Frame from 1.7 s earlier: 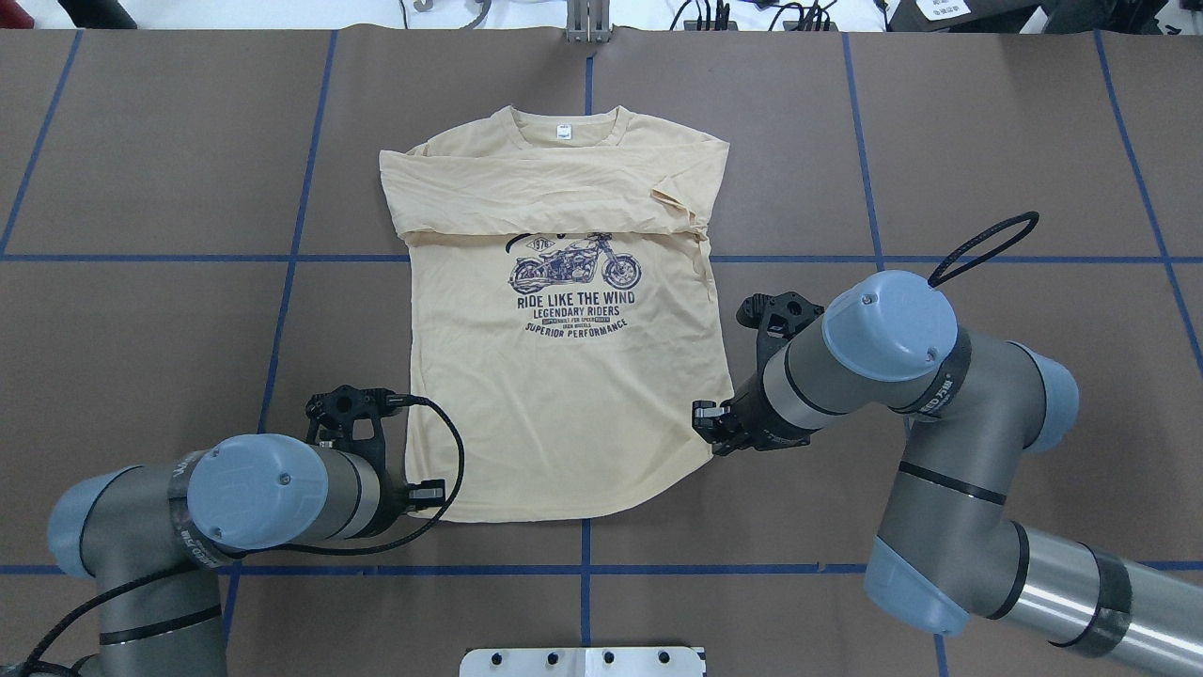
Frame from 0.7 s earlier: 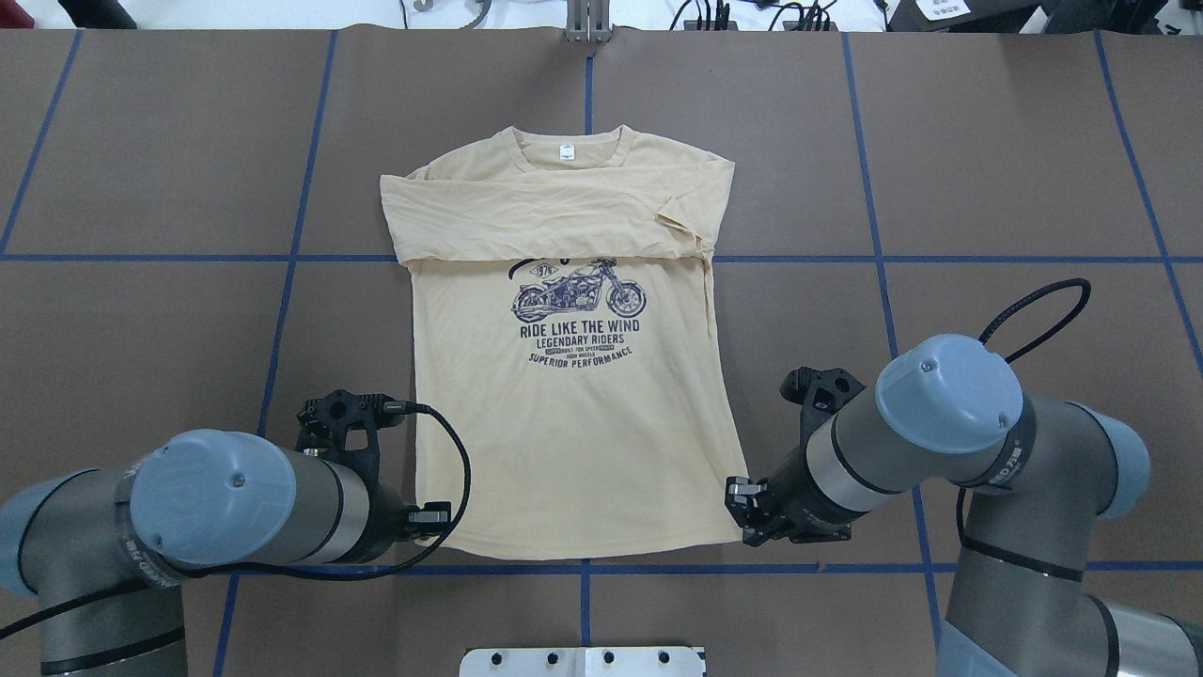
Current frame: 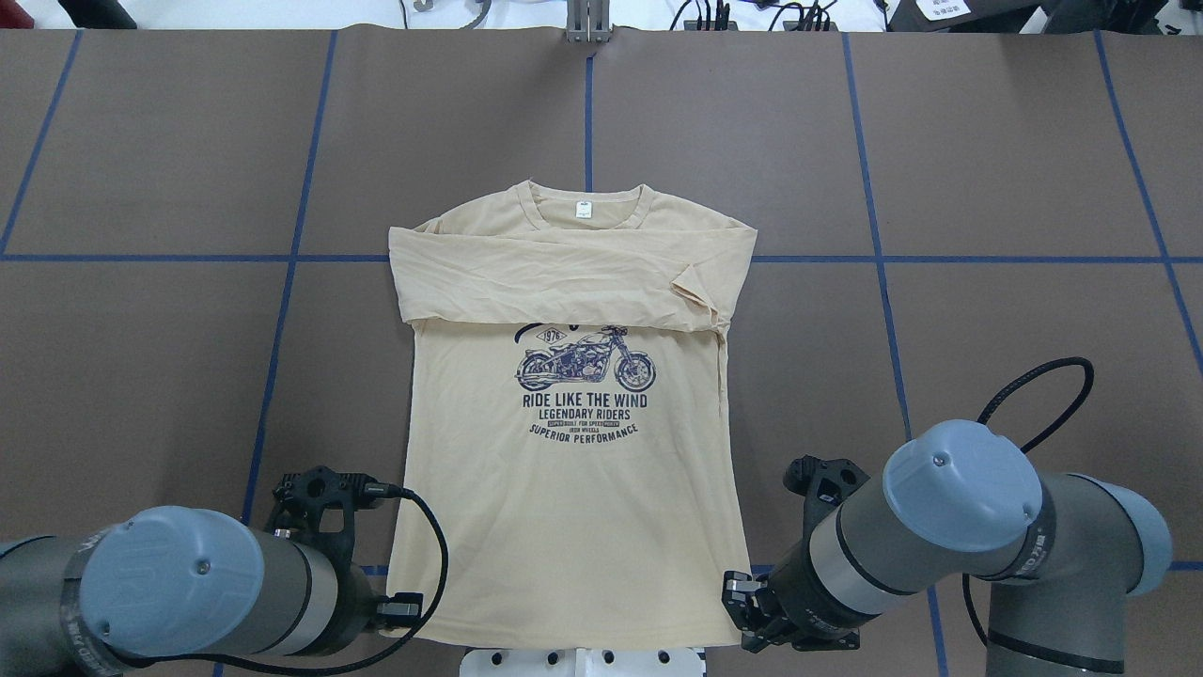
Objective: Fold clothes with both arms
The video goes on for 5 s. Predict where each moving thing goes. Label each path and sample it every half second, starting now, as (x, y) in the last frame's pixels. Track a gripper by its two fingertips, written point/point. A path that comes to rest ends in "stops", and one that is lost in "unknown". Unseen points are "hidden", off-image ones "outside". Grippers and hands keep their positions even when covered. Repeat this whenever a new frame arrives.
cream printed T-shirt: (571, 414) (572, 378) (573, 342) (573, 307) (573, 291) (570, 271) (567, 257) (565, 265) (569, 279) (578, 288) (573, 289)
robot's left gripper: (392, 611)/(394, 611) (411, 577)/(413, 577) (407, 407)/(409, 407) (390, 283)/(392, 283) (404, 215)/(405, 214) (413, 160)/(415, 159) (378, 186)/(379, 185) (364, 210)/(366, 209) (370, 241)/(371, 241) (354, 269)/(356, 268) (358, 275)/(360, 275)
robot's right gripper: (744, 636)/(746, 637) (761, 564)/(762, 564) (740, 423)/(741, 424) (751, 295)/(752, 296) (737, 206)/(738, 206) (735, 149)/(736, 150) (737, 129)/(738, 130) (731, 146)/(732, 147) (771, 221)/(772, 222) (799, 263)/(800, 264) (792, 258)/(793, 258)

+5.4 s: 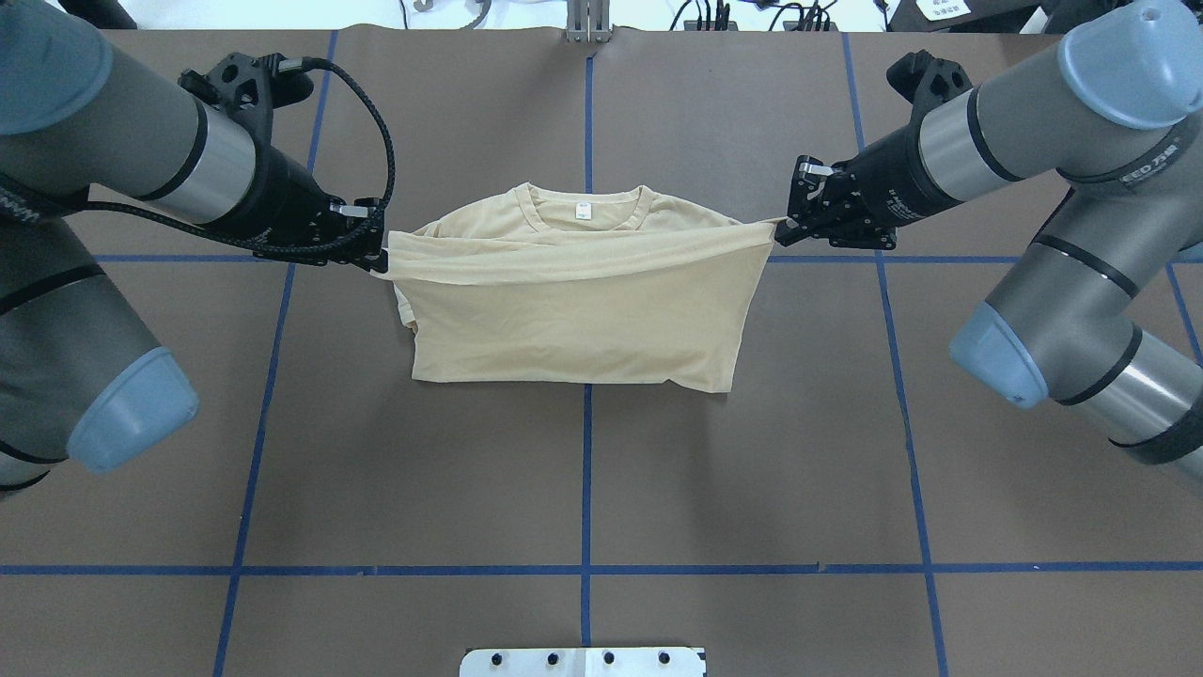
robot's left gripper: (381, 263)/(383, 263) (392, 250)/(394, 249) (408, 225)/(410, 225) (424, 189)/(426, 189) (443, 171)/(445, 171) (448, 182)/(450, 182) (436, 192)/(438, 191) (436, 190)/(438, 189) (446, 183)/(447, 183) (447, 181)/(450, 180) (413, 179)/(464, 169)
robot's right gripper: (779, 235)/(780, 236) (764, 207)/(765, 207) (753, 182)/(754, 182) (744, 165)/(745, 165) (731, 151)/(732, 151) (731, 175)/(732, 176) (741, 192)/(742, 193) (750, 194)/(751, 194) (738, 187)/(739, 188) (734, 184)/(739, 187) (721, 169)/(771, 193)

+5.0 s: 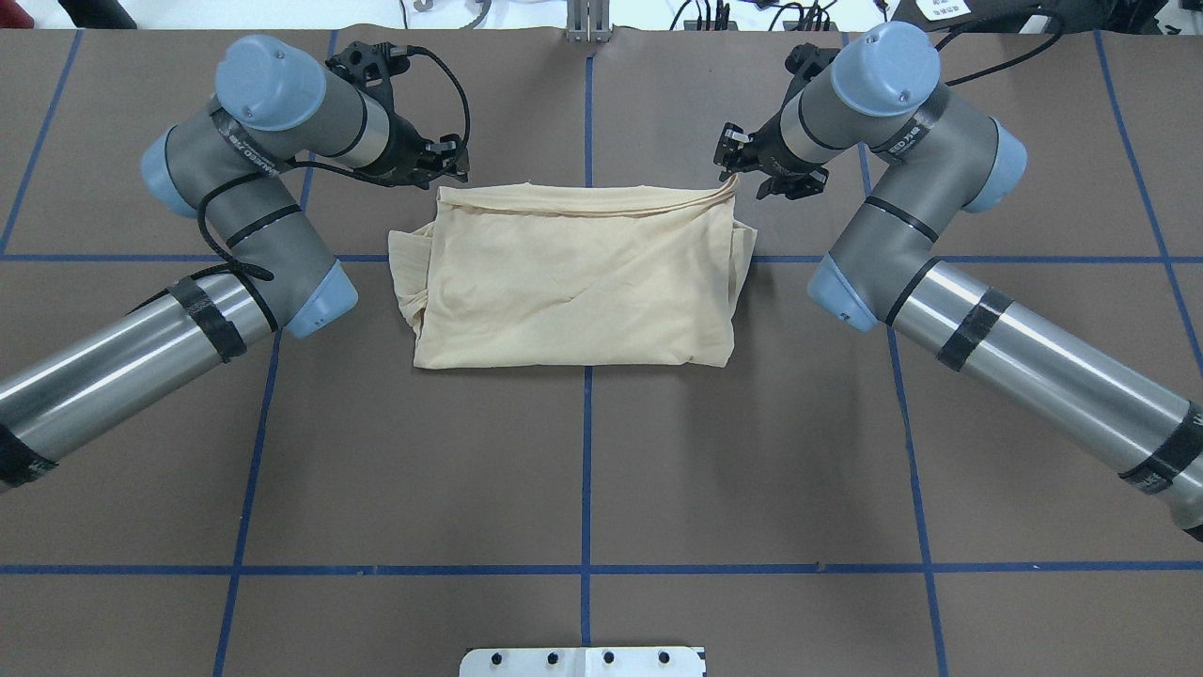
cream printed T-shirt: (575, 275) (575, 275) (575, 275) (575, 275) (575, 275) (575, 275) (575, 275) (575, 275) (571, 283) (569, 321) (567, 388)
robot's left gripper: (417, 180)/(463, 171) (398, 176)/(457, 165) (383, 180)/(443, 169) stops
robot's right gripper: (721, 170)/(770, 193) (713, 176)/(771, 204) (680, 240)/(740, 272) (679, 300)/(741, 331) (688, 321)/(749, 349) (684, 335)/(744, 362) (680, 343)/(735, 367) (704, 351)/(711, 355) (698, 359)/(701, 361) (655, 431)/(658, 432) (610, 537)/(614, 538)

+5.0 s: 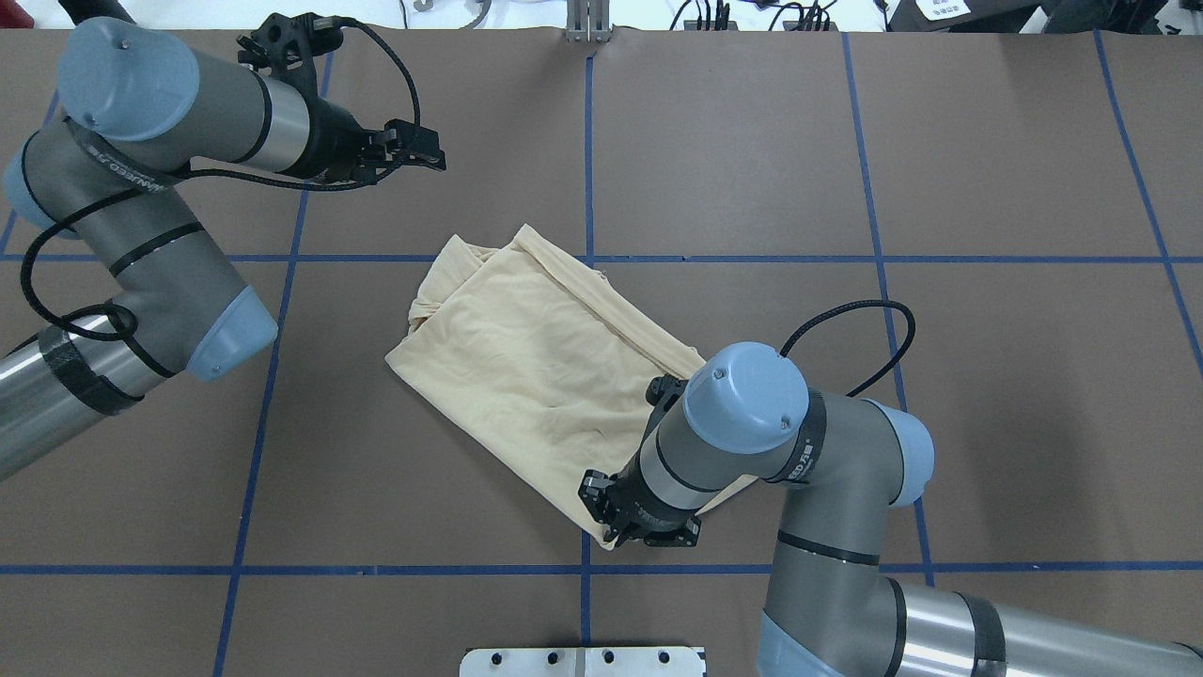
cream printed T-shirt: (568, 382) (564, 446) (566, 474) stops
robot's left gripper: (378, 175)/(441, 163) (378, 174)/(441, 162) (375, 177)/(439, 165) (373, 180)/(436, 168) (359, 223)/(423, 212) (378, 327)/(443, 311) (372, 383)/(437, 366) (375, 395)/(431, 381) (383, 400)/(430, 389) (386, 401)/(432, 390) (397, 401)/(425, 395)
robot's right gripper: (614, 527)/(618, 529) (582, 613)/(585, 614) (547, 638)/(584, 651) (540, 578)/(619, 609) (589, 430)/(662, 464) (648, 299)/(720, 328) (672, 260)/(743, 290) (673, 256)/(744, 286) (675, 253)/(746, 283) stops

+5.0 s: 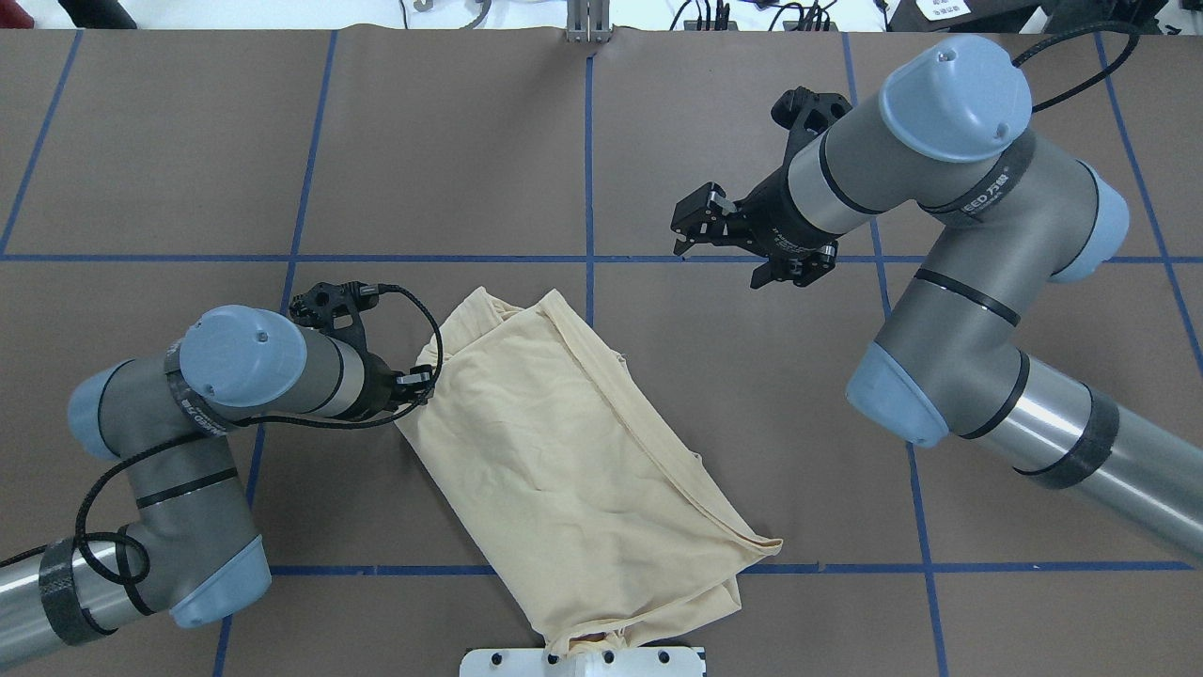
cream printed T-shirt: (568, 476) (568, 475) (569, 474) (567, 462) (555, 432) (538, 399) (528, 366) (512, 333) (508, 325) (504, 316) (504, 316)
robot's left gripper: (396, 402)/(426, 395) (410, 398)/(413, 397) (413, 394)/(414, 393) (417, 358)/(418, 358) (441, 286)/(442, 285) (479, 235)/(480, 235) (486, 204)/(487, 203) (457, 174)/(458, 174) (431, 161)/(444, 155) (358, 162)/(418, 143) (295, 226)/(355, 204)
robot's right gripper: (680, 249)/(750, 279) (683, 247)/(753, 277) (688, 243)/(758, 273) (693, 236)/(762, 267) (698, 232)/(766, 264) (704, 234)/(772, 265) (708, 235)/(776, 266) (710, 238)/(778, 269) (708, 239)/(776, 270) (702, 247)/(770, 277) (701, 248)/(770, 278)

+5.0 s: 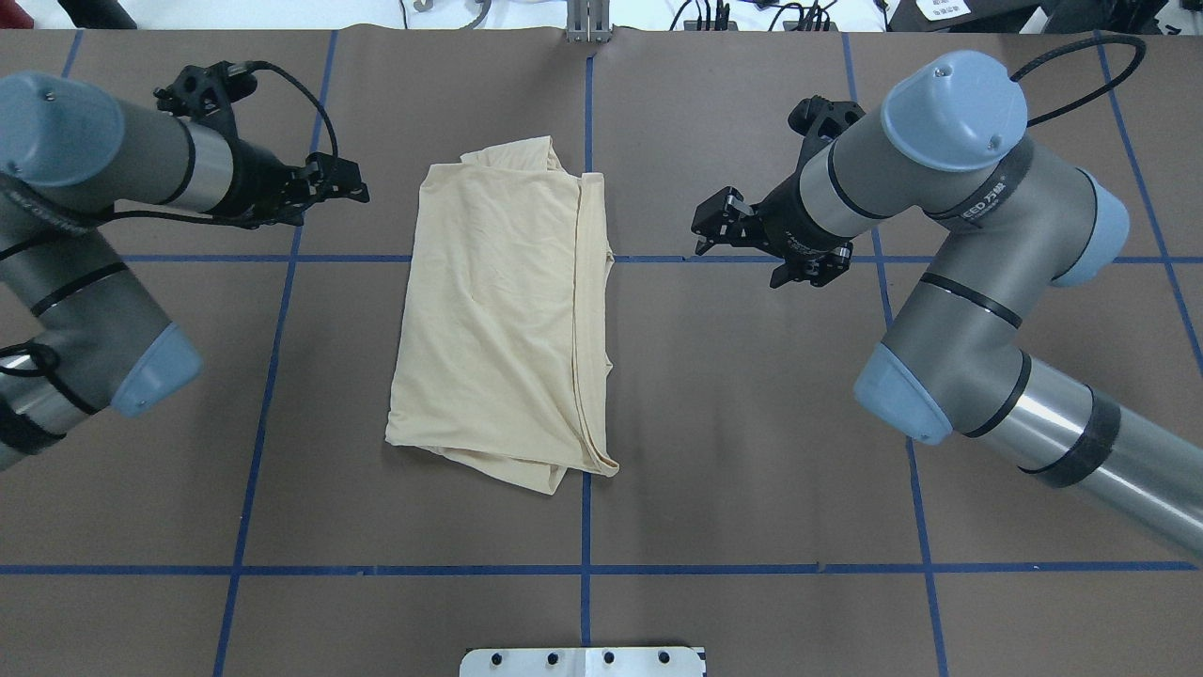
robot's left gripper: (302, 219)/(362, 197) (288, 313)/(339, 281) (355, 404)/(400, 367) (379, 424)/(425, 388) (382, 425)/(431, 389) (384, 435)/(432, 401) (397, 435)/(435, 409) (407, 430)/(429, 416) (422, 423)/(424, 421) stops
robot's right gripper: (702, 249)/(770, 278) (701, 247)/(769, 277) (703, 242)/(771, 272) (706, 240)/(773, 270) (707, 241)/(775, 271) (708, 240)/(775, 271) (709, 239)/(776, 269) (706, 245)/(774, 275) (675, 291)/(743, 318) (605, 321)/(671, 351) (569, 369)/(634, 398)

